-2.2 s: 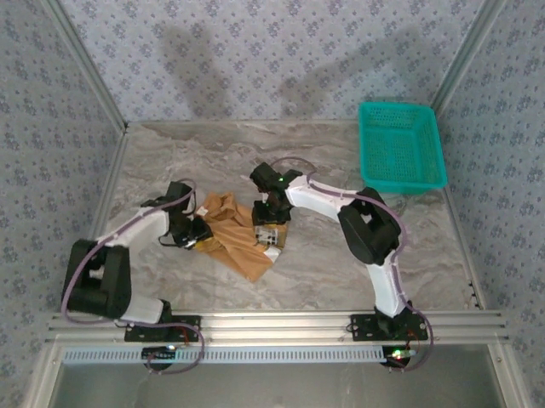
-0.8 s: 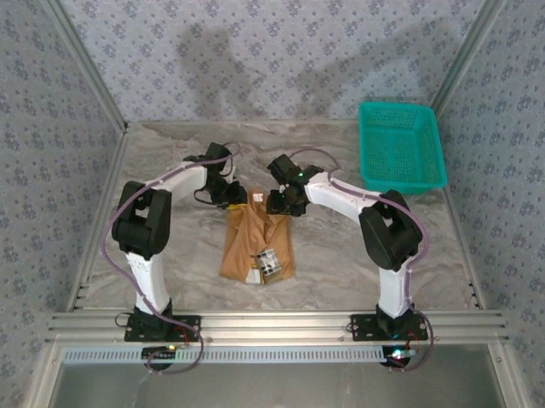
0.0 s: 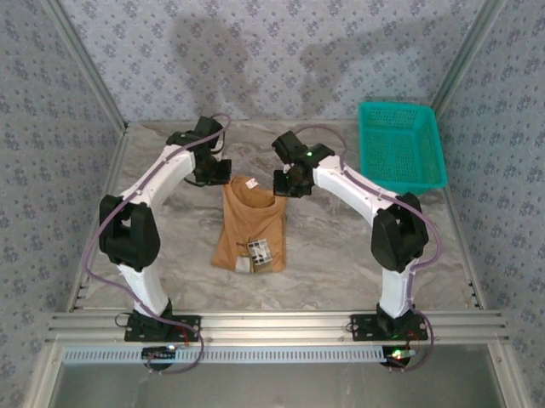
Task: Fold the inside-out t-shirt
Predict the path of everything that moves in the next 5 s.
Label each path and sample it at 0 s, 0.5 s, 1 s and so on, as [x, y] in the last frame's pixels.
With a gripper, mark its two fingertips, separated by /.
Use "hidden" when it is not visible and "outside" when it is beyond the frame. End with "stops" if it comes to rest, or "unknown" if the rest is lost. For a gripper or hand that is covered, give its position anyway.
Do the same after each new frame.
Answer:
robot's left gripper: [223, 182]/[223, 182] [208, 181]/[217, 180] [213, 236]/[219, 234] [214, 249]/[222, 246] [214, 252]/[214, 252] [204, 255]/[214, 252] [217, 212]/[226, 210] [224, 194]/[224, 194] [219, 191]/[226, 190] [187, 171]/[199, 165] [179, 188]/[198, 171]
robot's right gripper: [283, 193]/[284, 193] [281, 177]/[290, 179] [276, 233]/[284, 233] [272, 245]/[282, 245] [286, 247]/[287, 247] [287, 249]/[295, 249] [282, 225]/[292, 225] [277, 254]/[283, 253] [274, 250]/[284, 250] [283, 198]/[298, 200] [272, 203]/[284, 204]

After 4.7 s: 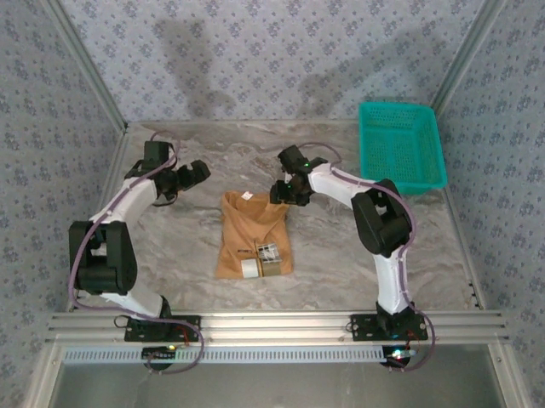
orange-brown t-shirt: [255, 236] [255, 236] [255, 236] [255, 236] [255, 236] [255, 235] [258, 226] [259, 188] [258, 159] [255, 183] [254, 201]
robot's left gripper: [182, 187]/[205, 173] [190, 192]/[214, 180] [167, 193]/[191, 178] [200, 194]/[216, 187] [221, 201]/[233, 196] [232, 197]/[232, 197] [239, 184]/[239, 184] [234, 133]/[234, 133] [236, 172]/[236, 172] [233, 178]/[233, 178] [225, 197]/[225, 197]
robot's right gripper: [275, 201]/[291, 203] [275, 203]/[277, 203] [276, 202]/[277, 203] [277, 203]/[278, 203] [278, 203]/[279, 203] [279, 203]/[280, 203] [280, 193]/[281, 193] [282, 146]/[283, 146] [282, 183]/[283, 184] [281, 180]/[282, 180] [273, 183]/[276, 184]

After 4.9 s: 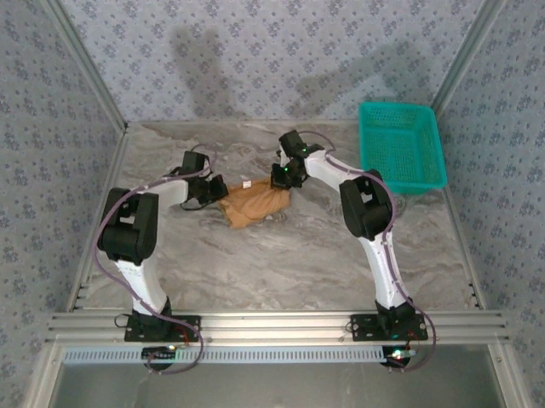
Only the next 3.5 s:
orange-brown t-shirt: [254, 201] [254, 201] [255, 202] [254, 201] [258, 175] [261, 161] stops
robot's left gripper: [226, 193]/[226, 193] [215, 180]/[224, 176] [237, 218]/[243, 214] [220, 211]/[226, 208] [232, 171]/[237, 168] [183, 151]/[211, 143] [156, 209]/[188, 210] [143, 206]/[174, 201]
robot's right gripper: [274, 186]/[275, 186] [276, 174]/[285, 176] [273, 200]/[274, 200] [274, 199]/[275, 199] [270, 161]/[273, 163] [288, 146]/[314, 150] [358, 204]/[388, 204] [364, 193]/[394, 194]

